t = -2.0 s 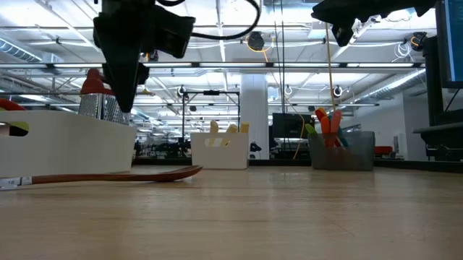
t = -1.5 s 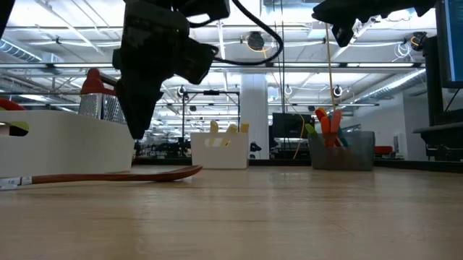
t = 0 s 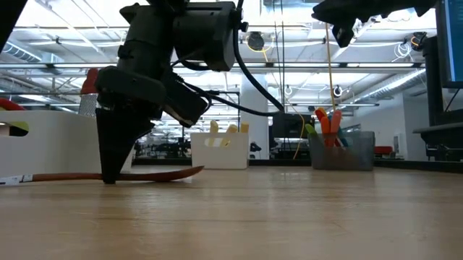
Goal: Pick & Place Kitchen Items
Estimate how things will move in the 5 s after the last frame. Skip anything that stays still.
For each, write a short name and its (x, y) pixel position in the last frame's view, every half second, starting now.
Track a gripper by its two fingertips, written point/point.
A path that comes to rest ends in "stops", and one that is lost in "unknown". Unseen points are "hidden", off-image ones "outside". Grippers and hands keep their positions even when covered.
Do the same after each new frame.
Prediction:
wooden spoon: (100, 176) (109, 140) (139, 52) (138, 7) (80, 21) (69, 41) (61, 58) (54, 74) (54, 92) (56, 110) (58, 128)
robot's left gripper: (97, 195)/(97, 196) (121, 153)/(122, 153) (158, 36)/(158, 35) outside (78, 25)/(79, 25) (83, 53)/(84, 53) (75, 74)/(76, 74) (65, 84)/(66, 84) (41, 96)/(42, 96) (49, 107)/(52, 107) (44, 107)/(57, 110)
robot's right gripper: (313, 12)/(312, 17) (313, 12)/(312, 17) (313, 12)/(312, 17) (315, 11)/(313, 15) outside (357, 17)/(355, 21) (367, 25)/(365, 29) stops

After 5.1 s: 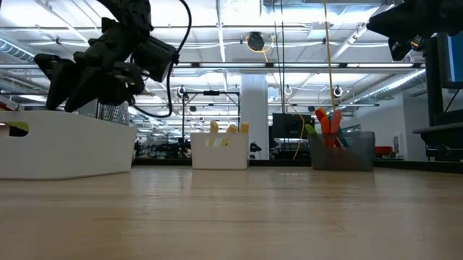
robot's left gripper: (42, 104)/(59, 107) (80, 76)/(97, 74) (95, 38)/(104, 28) outside (102, 10)/outside (76, 18)/outside (85, 24)/(72, 7) (100, 53)/(89, 38) (105, 71)/(96, 57) (108, 79)/(101, 65) (108, 79)/(101, 65)
robot's right gripper: (370, 24)/(368, 28) (370, 25)/(368, 29) (370, 25)/(368, 29) (370, 25)/(368, 29) (370, 25)/(368, 29) (371, 24)/(369, 29) (358, 49)/(356, 54) (357, 49)/(355, 53) (356, 60)/(353, 64) (355, 84)/(352, 87) (355, 85)/(352, 88)

